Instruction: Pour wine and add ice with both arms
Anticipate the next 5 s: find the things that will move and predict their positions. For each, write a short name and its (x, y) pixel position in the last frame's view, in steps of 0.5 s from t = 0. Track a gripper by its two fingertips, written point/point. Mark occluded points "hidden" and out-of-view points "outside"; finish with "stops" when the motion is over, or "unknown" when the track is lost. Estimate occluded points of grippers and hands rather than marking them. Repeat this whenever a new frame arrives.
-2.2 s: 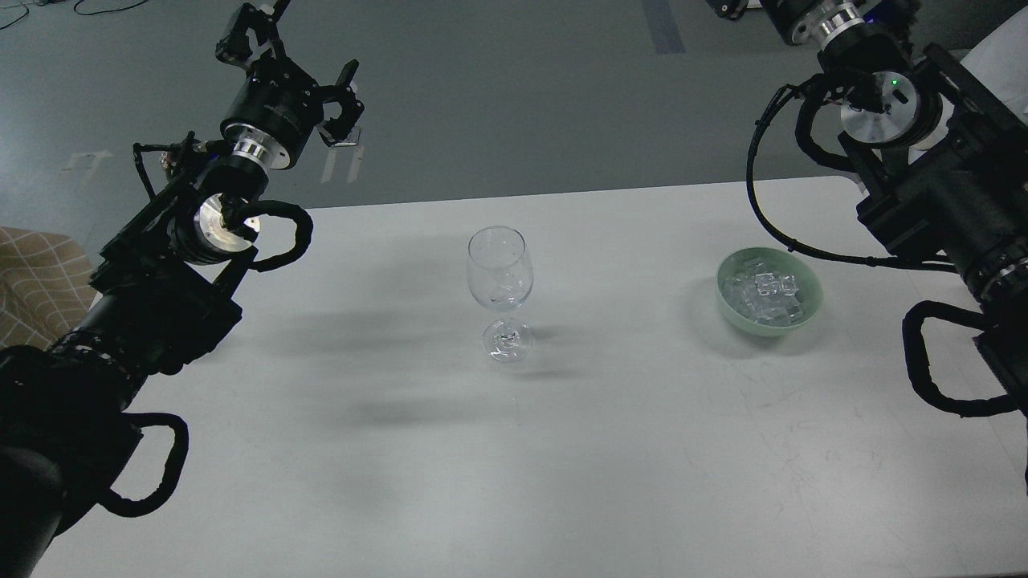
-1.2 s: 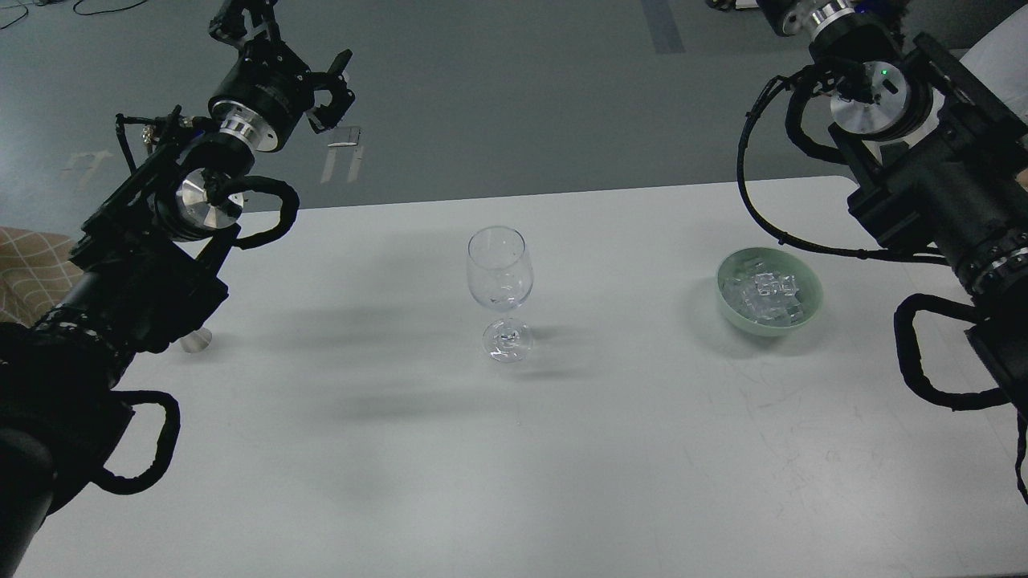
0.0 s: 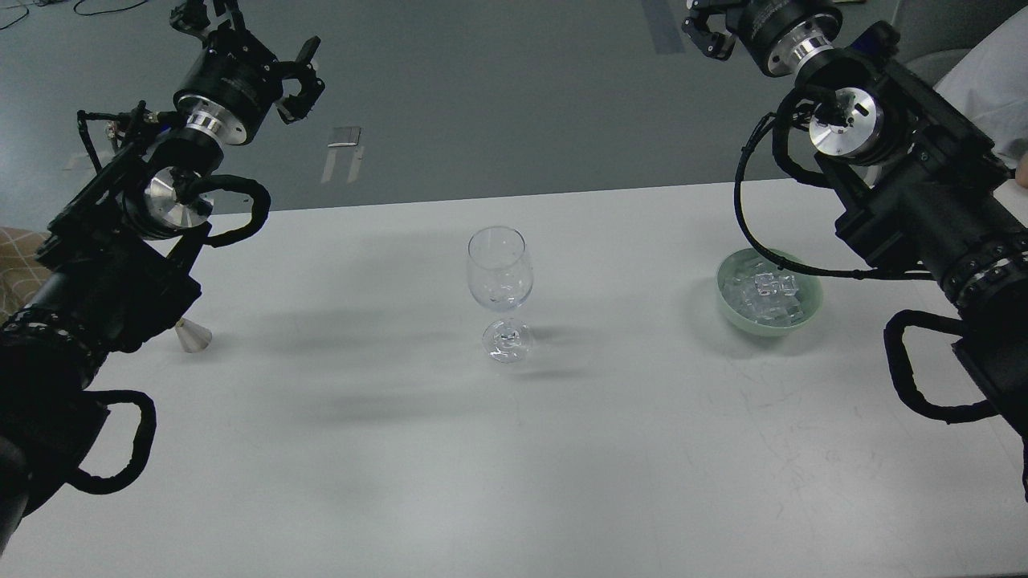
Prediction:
robot's left gripper: outside/(311, 35) outside/(280, 38) (64, 44)/(160, 94) (29, 127)/(127, 156) outside/(86, 223) outside/(78, 244) outside/(64, 244) outside/(61, 250) outside/(73, 234) outside/(50, 231) (3, 280)/(79, 278)
robot's right gripper: outside outside outside/(721, 10) outside/(722, 11) outside/(720, 22) outside/(722, 35) outside/(724, 35) outside/(724, 35) outside/(729, 33) outside/(732, 32) outside/(753, 38)

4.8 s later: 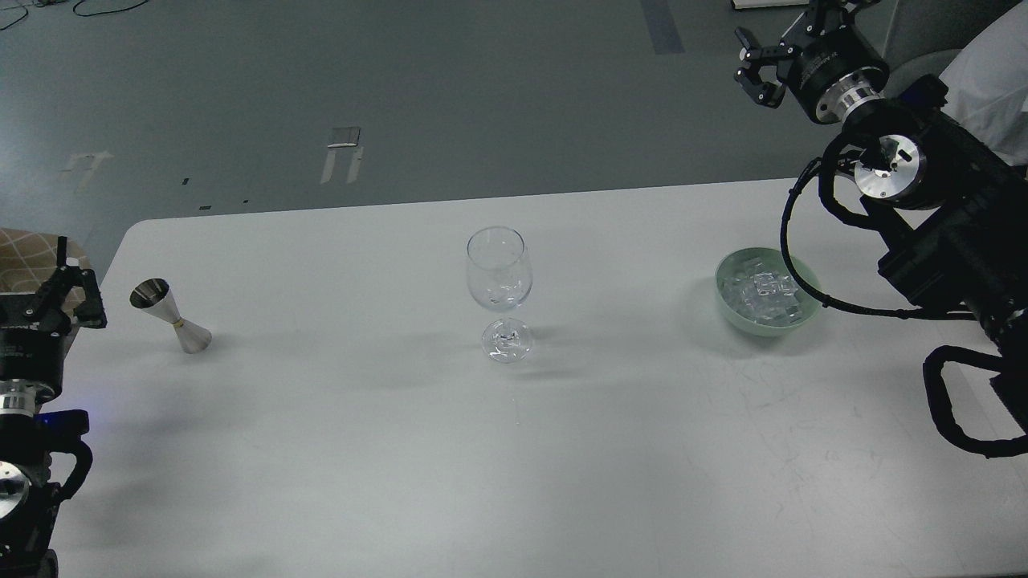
metal jigger: (172, 315) (172, 315) (172, 315) (172, 314) (172, 311) (172, 311) (172, 311) (172, 311) (170, 310) (169, 286) (197, 226)
robot's left gripper: outside/(58, 245) (32, 311)/(105, 308) (68, 329)/(136, 326) (123, 316)/(184, 316) (134, 308)/(194, 309) (125, 316)/(184, 316) (134, 317)/(192, 319) (132, 297)/(189, 299) (147, 291)/(178, 292) (156, 274)/(179, 275) (178, 205)/(195, 207)
robot's right gripper: outside/(745, 31) outside/(768, 35) outside/(778, 39) outside/(781, 37) outside/(780, 36) outside/(781, 36) outside/(780, 41) outside/(779, 36) outside/(785, 44) stops

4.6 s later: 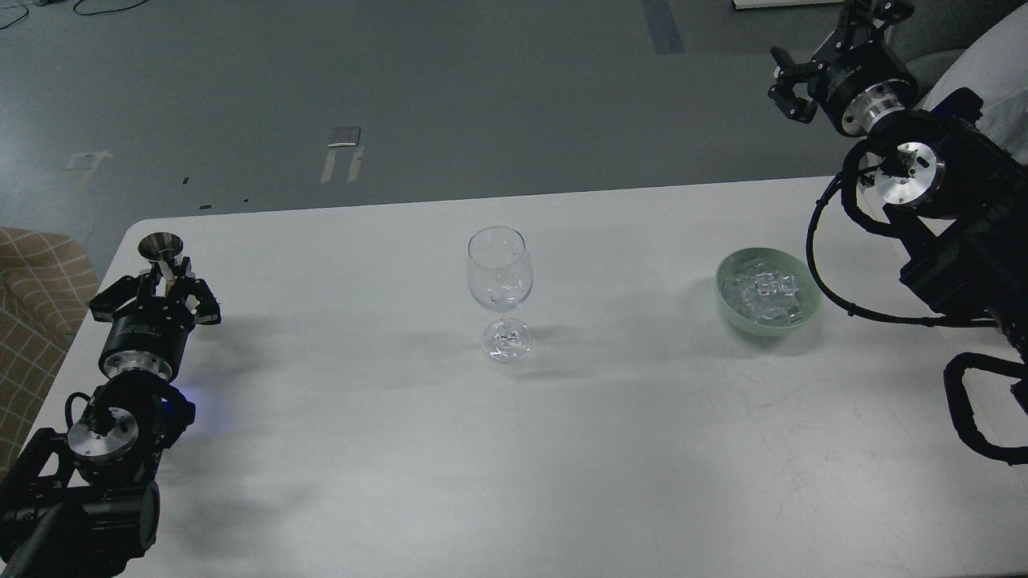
metal jigger: (169, 271) (208, 208) (254, 150) (376, 184) (397, 192) (428, 212) (436, 222) (451, 223) (446, 217) (439, 216) (438, 208)
robot's left gripper: (159, 262)/(180, 263) (189, 194)/(206, 196) (267, 141)/(282, 144) (387, 177)/(400, 182) (408, 177)/(419, 185) (436, 192)/(445, 200) (442, 199)/(451, 208) (455, 200)/(462, 210) (452, 196)/(459, 207) (444, 196)/(450, 207) (443, 184)/(448, 195)
robot's right gripper: outside/(781, 49) outside/(802, 45) outside/(833, 48) outside/(852, 56) outside/(846, 59) outside/(847, 53) outside/(835, 40) outside/(834, 44) outside/(836, 39) outside/(836, 37) outside/(847, 36)

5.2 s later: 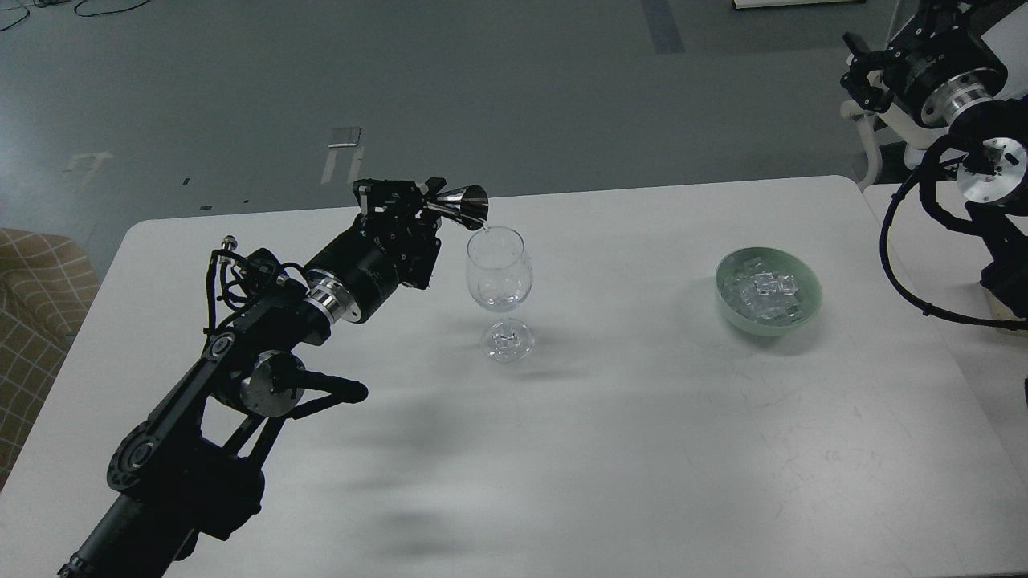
metal jigger: (437, 204) (444, 193) (446, 185) (445, 179) (444, 180) (436, 176) (374, 135) (278, 158) (222, 255) stops
robot's left gripper: (441, 182)/(445, 193) (443, 172)/(446, 183) (441, 164)/(441, 174) (458, 157)/(458, 167) (461, 160)/(458, 168) (450, 161)/(446, 169) (398, 112)/(399, 124) (266, 141)/(277, 151) (218, 261)/(227, 264) (221, 262)/(228, 263) (228, 262)/(237, 263)
robot's right gripper: outside/(858, 34) outside/(863, 36) outside/(863, 34) outside/(862, 33) outside/(868, 37) outside/(877, 34) outside/(885, 32) outside/(899, 53) outside/(900, 53) outside/(916, 49) outside/(913, 51)

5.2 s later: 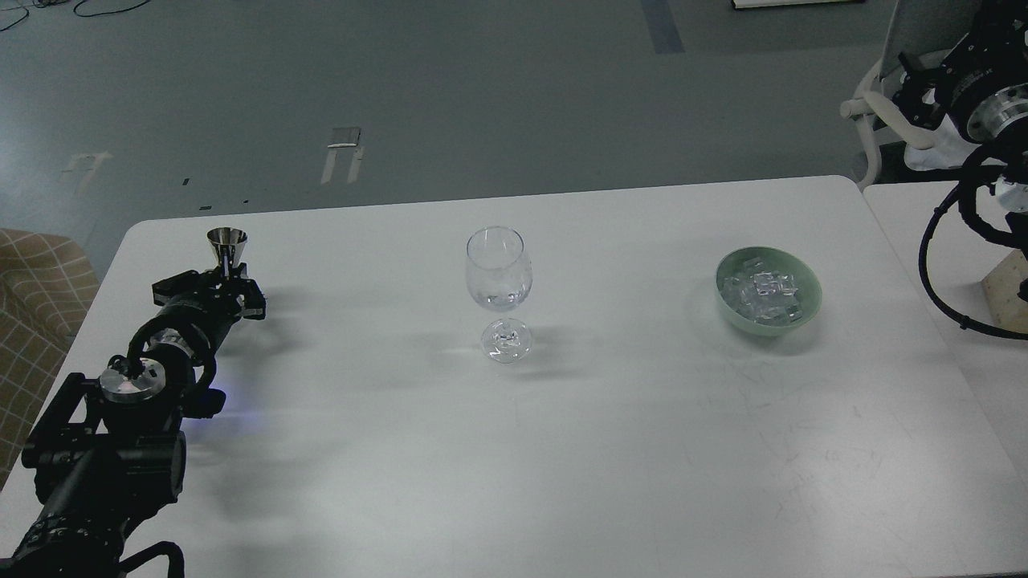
robot's left gripper: (225, 264)/(238, 266) (220, 266)/(239, 269) (216, 267)/(240, 271) (214, 257)/(243, 262) (209, 253)/(238, 259) (197, 250)/(243, 259) (160, 251)/(230, 264) (135, 200)/(215, 226) (113, 136)/(204, 178) (130, 113)/(216, 157) (136, 121)/(221, 167)
robot's right gripper: outside/(912, 53) outside/(914, 55) outside/(912, 53) outside/(916, 51) outside/(914, 49) outside/(917, 48) outside/(920, 48) outside/(928, 53) outside/(973, 64) outside/(1003, 41) outside

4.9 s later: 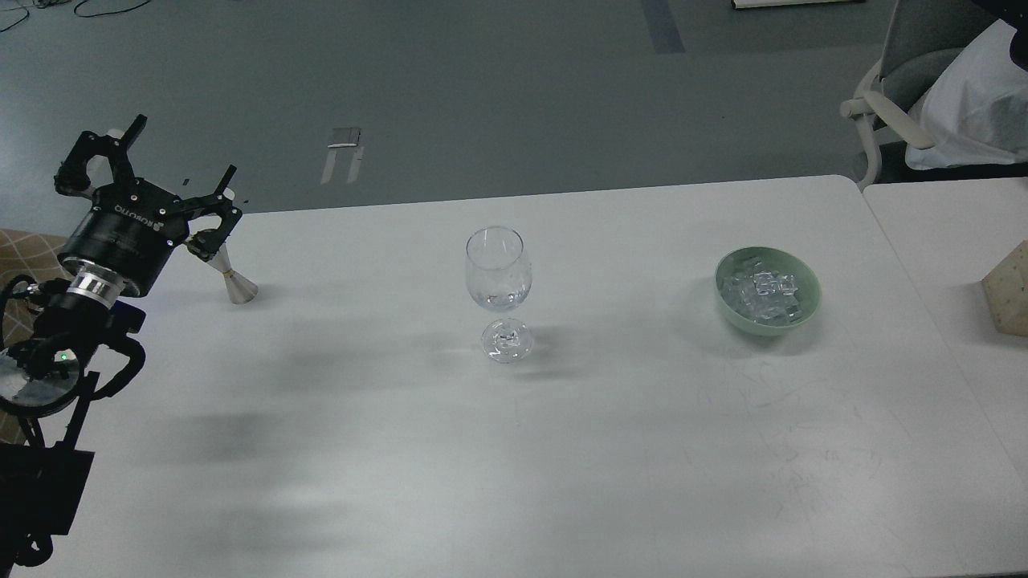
clear ice cube: (766, 284) (766, 284) (766, 284) (766, 284) (766, 284) (764, 281) (762, 253) (760, 179) (713, 132) (558, 152) (475, 194)
robot's right gripper: outside (811, 128)/(879, 108) (787, 261)/(832, 247) (754, 281)/(793, 269) (753, 290)/(791, 280) (754, 291)/(781, 283) (761, 284)/(768, 282) (776, 242)/(784, 239) (699, 149)/(711, 143) (552, 171)/(562, 164) (464, 212)/(474, 205)

